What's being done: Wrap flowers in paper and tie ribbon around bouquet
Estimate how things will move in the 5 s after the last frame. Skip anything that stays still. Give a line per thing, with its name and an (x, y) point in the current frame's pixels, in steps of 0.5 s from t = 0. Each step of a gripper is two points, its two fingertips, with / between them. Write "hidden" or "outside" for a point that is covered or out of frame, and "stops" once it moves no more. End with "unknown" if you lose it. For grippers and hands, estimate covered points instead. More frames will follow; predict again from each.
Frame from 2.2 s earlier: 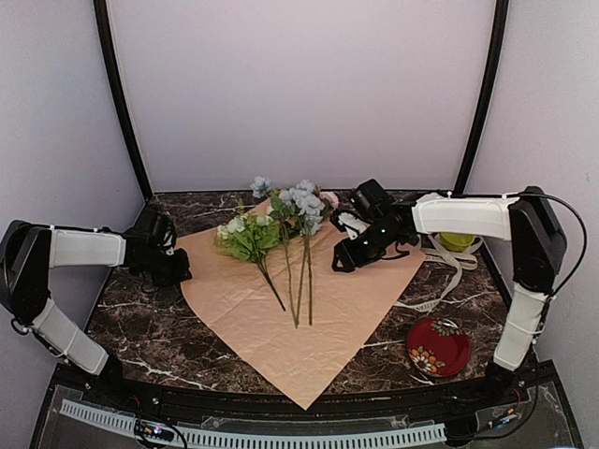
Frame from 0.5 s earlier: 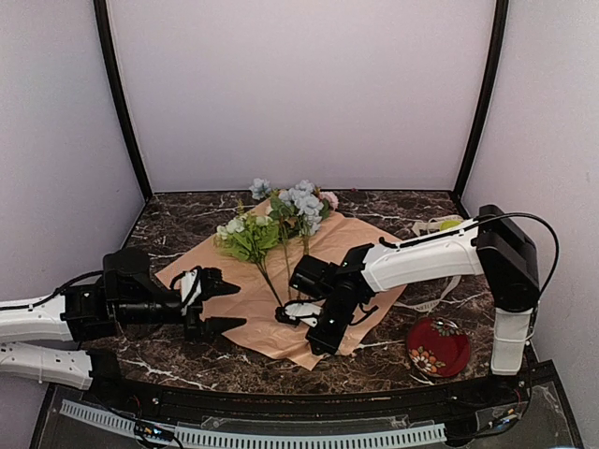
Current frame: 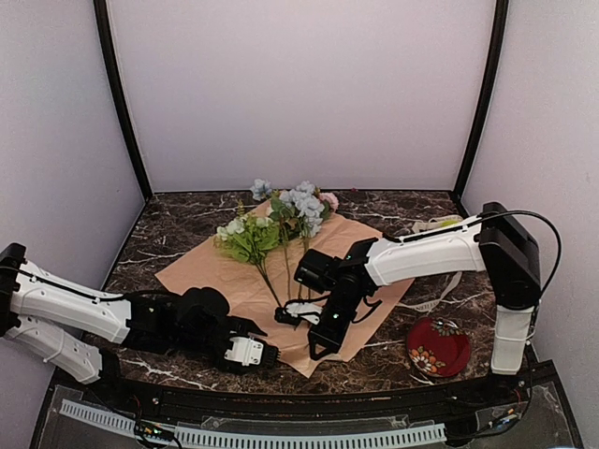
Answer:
peach wrapping paper: (292, 282) (292, 281) (291, 270) stops
robot's left gripper: (266, 335)/(260, 364) (267, 347)/(267, 348) (261, 325)/(261, 326) (258, 323)/(259, 324) (259, 322)/(259, 323) (259, 320)/(260, 321) (258, 317)/(258, 318) (258, 300)/(259, 301) (251, 288)/(258, 303) (267, 289)/(272, 303) (262, 310)/(266, 321)
robot's right gripper: (314, 358)/(314, 357) (311, 345)/(319, 333) (323, 326)/(331, 316) (330, 318)/(334, 304) (327, 328)/(336, 316) (335, 308)/(346, 295) (334, 316)/(336, 314) (332, 300)/(332, 300) (334, 298)/(334, 298) (333, 299)/(333, 299) (337, 301)/(342, 300)

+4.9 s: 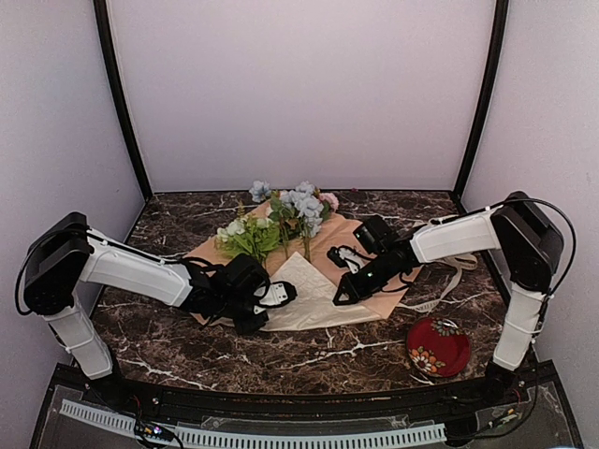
robot's left gripper: (262, 309)/(266, 320) (261, 312)/(265, 322) (255, 315)/(259, 326) (236, 324)/(240, 330) (217, 324)/(221, 330) (243, 276)/(249, 285) (290, 298)/(296, 309) (286, 298)/(291, 310) (299, 290)/(304, 303) (294, 297)/(300, 309) (296, 299)/(301, 312)
robot's right gripper: (335, 302)/(338, 301) (325, 278)/(333, 275) (334, 318)/(335, 317) (341, 318)/(341, 318) (346, 318)/(347, 318) (347, 317)/(347, 317) (352, 315)/(352, 315) (374, 320)/(379, 321) (374, 306)/(393, 315) (364, 314)/(378, 328) (359, 313)/(369, 325)

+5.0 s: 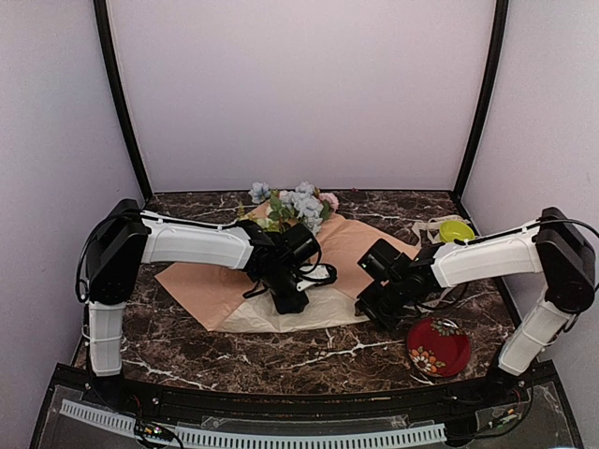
peach wrapping paper: (292, 268) (292, 268) (291, 267) (286, 266) (279, 266) (286, 268) (290, 268) stops
robot's left gripper: (296, 299)/(301, 312) (302, 284)/(308, 297) (301, 292)/(307, 305) (301, 290)/(308, 302) (300, 289)/(307, 300) (300, 290)/(307, 300) (299, 290)/(306, 300) (291, 275)/(301, 290) (255, 313)/(265, 323) (253, 315)/(263, 325) (238, 296)/(258, 307)
robot's right gripper: (359, 313)/(369, 325) (367, 317)/(367, 317) (368, 307)/(368, 307) (362, 293)/(362, 293) (334, 293)/(334, 293) (366, 300)/(382, 299) (348, 303)/(353, 302) (358, 321)/(361, 321) (357, 319)/(360, 318) (283, 300)/(284, 300) (296, 324)/(296, 324)

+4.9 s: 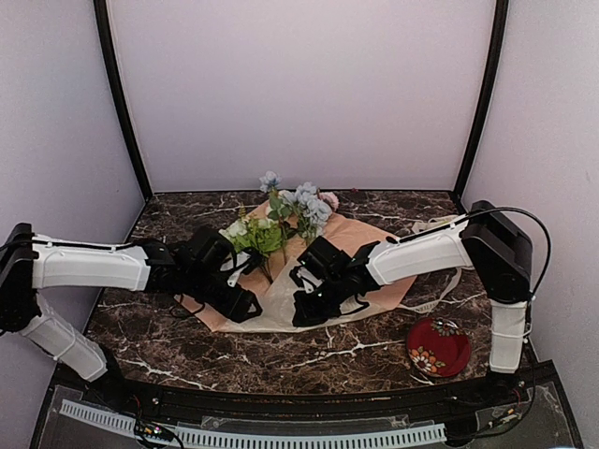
robot's left gripper: (242, 300)/(260, 311) (185, 328)/(208, 317) (202, 321)/(217, 309) (210, 312)/(210, 311) (214, 295)/(215, 295) (215, 295)/(216, 295) (215, 304)/(218, 302) (222, 323)/(235, 319) (224, 331)/(238, 327) (207, 335)/(229, 329) (210, 336)/(231, 322)
robot's right gripper: (295, 324)/(296, 324) (296, 324)/(296, 324) (296, 325)/(296, 325) (289, 321)/(289, 321) (292, 318)/(292, 318) (274, 315)/(274, 315) (267, 314)/(267, 314) (278, 315)/(278, 315) stops

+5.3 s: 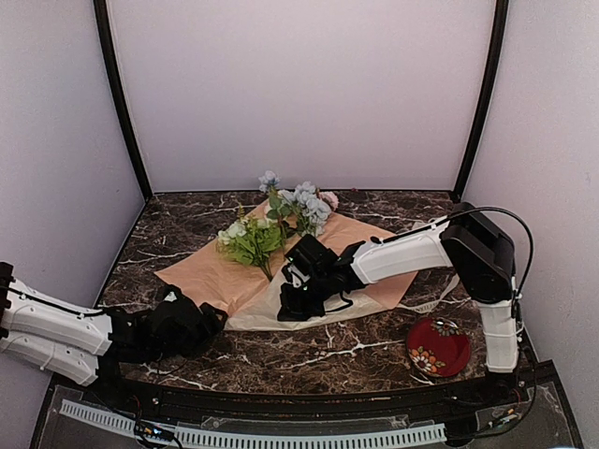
peach wrapping paper: (292, 268) (292, 268) (292, 268) (292, 268) (292, 268) (292, 268) (292, 268) (292, 268) (292, 268) (299, 267) (311, 266)
robot's left gripper: (205, 333)/(225, 314) (214, 322)/(233, 310) (235, 326)/(245, 320) (239, 322)/(250, 315) (238, 325)/(243, 322) (238, 324)/(242, 322) (222, 317)/(235, 311) (207, 311)/(220, 305) (204, 289)/(216, 285) (210, 285)/(211, 284) (233, 265)/(234, 265)
robot's right gripper: (280, 319)/(280, 319) (280, 320)/(280, 320) (279, 321)/(279, 321) (278, 323)/(279, 323) (276, 324)/(276, 324) (258, 325)/(259, 325) (261, 326)/(261, 326) stops

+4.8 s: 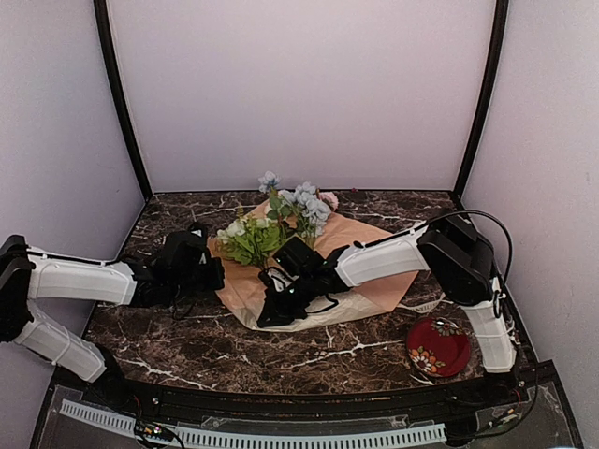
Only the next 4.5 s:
peach wrapping paper: (306, 267) (316, 266) (325, 263) (333, 264) (335, 263) stops
leafy white flower bunch: (253, 248) (257, 248) (266, 246) hidden hidden hidden hidden hidden hidden hidden
robot's left gripper: (220, 269)/(221, 269) (236, 265)/(237, 265) (254, 248)/(254, 248) (285, 247)/(286, 247) (290, 241)/(291, 241) (315, 239)/(315, 239) (322, 254)/(323, 254) (324, 250)/(325, 250) (324, 249)/(325, 249) (320, 247)/(328, 248)
robot's right gripper: (261, 325)/(261, 325) (279, 319)/(279, 319) (284, 316)/(284, 316) (284, 314)/(284, 314) (320, 311)/(320, 311) (315, 308)/(315, 308) (330, 299)/(330, 299) (326, 275)/(341, 282) (318, 280)/(327, 285) (325, 284)/(325, 284)

